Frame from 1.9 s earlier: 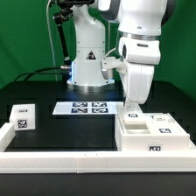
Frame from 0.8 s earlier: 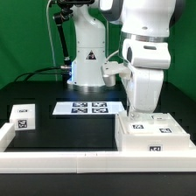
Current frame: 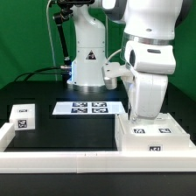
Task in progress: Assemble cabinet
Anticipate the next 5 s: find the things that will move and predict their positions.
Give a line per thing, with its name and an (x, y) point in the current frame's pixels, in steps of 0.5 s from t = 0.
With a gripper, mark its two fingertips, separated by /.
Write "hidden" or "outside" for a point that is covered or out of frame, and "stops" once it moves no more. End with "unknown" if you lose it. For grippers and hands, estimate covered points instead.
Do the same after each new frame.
gripper: (133, 121)/(132, 120) (131, 120)/(130, 117) (114, 109)/(116, 99) (122, 102)/(132, 96) (125, 103)/(134, 96) (115, 101)/(131, 97) (111, 100)/(137, 97) (110, 100)/(143, 98) (115, 100)/(151, 99) (119, 111)/(154, 110) (121, 123)/(155, 122)

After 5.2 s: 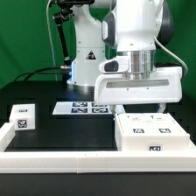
white cabinet door: (136, 122) (136, 122) (136, 122) (136, 122) (135, 121) (135, 116) (138, 114) (138, 114) (138, 114) (138, 116) (139, 121)
white cabinet body: (150, 132) (150, 132) (150, 132) (150, 131) (149, 130) (148, 125) (151, 120) (151, 119) (151, 118) (151, 118) (152, 120)
gripper: (121, 123)/(155, 122) (122, 130)/(156, 128) (122, 133)/(157, 130) (135, 132)/(144, 131) (138, 131)/(139, 131) (139, 118)/(139, 118) (143, 98)/(143, 98) (145, 93)/(145, 93) (145, 85)/(145, 85) (147, 81)/(147, 81) (152, 82)/(152, 82)

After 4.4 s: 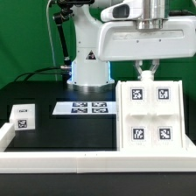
white cabinet door: (138, 115) (139, 120) (140, 125) (140, 127) stops
white cabinet body: (151, 118) (152, 119) (153, 121) stops
gripper: (146, 81)/(146, 81) (151, 83)/(151, 83) (151, 82)/(157, 82) (109, 91)/(137, 89) (72, 95)/(108, 93) (43, 96)/(79, 93) (11, 99)/(47, 95) (8, 101)/(43, 97) (1, 108)/(34, 104) (4, 116)/(36, 112) (5, 119)/(36, 116)

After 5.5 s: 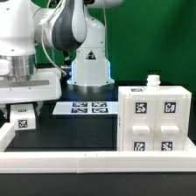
white cabinet top block: (23, 117) (33, 98) (71, 77) (79, 74) (99, 60) (116, 61) (132, 62) (149, 63) (151, 67) (154, 72) (156, 75)
gripper: (10, 118)/(32, 116) (21, 100)/(44, 97) (56, 76)/(81, 74) (64, 76)/(89, 74) (83, 63)/(109, 60) (105, 57)/(132, 54) (110, 58)/(137, 55) (132, 67)/(159, 62) (133, 72)/(160, 67) (139, 74)/(166, 69) (140, 79)/(166, 74)

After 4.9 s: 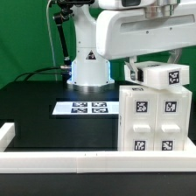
white cabinet top block: (156, 75) (156, 75) (156, 75) (156, 75) (154, 76) (153, 76) (153, 75) (155, 75) (159, 74) (161, 74) (156, 75)
gripper: (140, 79)/(166, 74) (139, 82)/(165, 77) (139, 82)/(165, 77) (138, 81)/(166, 77) (137, 80)/(168, 79) (139, 79)/(168, 80) (143, 78)/(168, 81) (147, 77)/(166, 82) (154, 76)/(165, 83) (158, 76)/(163, 83) (161, 75)/(164, 84)

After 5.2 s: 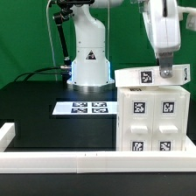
white cabinet top block: (153, 76) (153, 76) (153, 76) (153, 76) (153, 76) (153, 76) (153, 76) (153, 76) (153, 76) (155, 77) (157, 77)
gripper: (161, 69)/(166, 77) (163, 59)/(172, 64) (159, 63)/(191, 65) (153, 65)/outside (150, 66)/outside (150, 67)/(191, 59) (152, 71)/(179, 63) (147, 80)/(170, 71) (146, 84)/(164, 77) (145, 84)/(162, 78) (140, 84)/(167, 80)

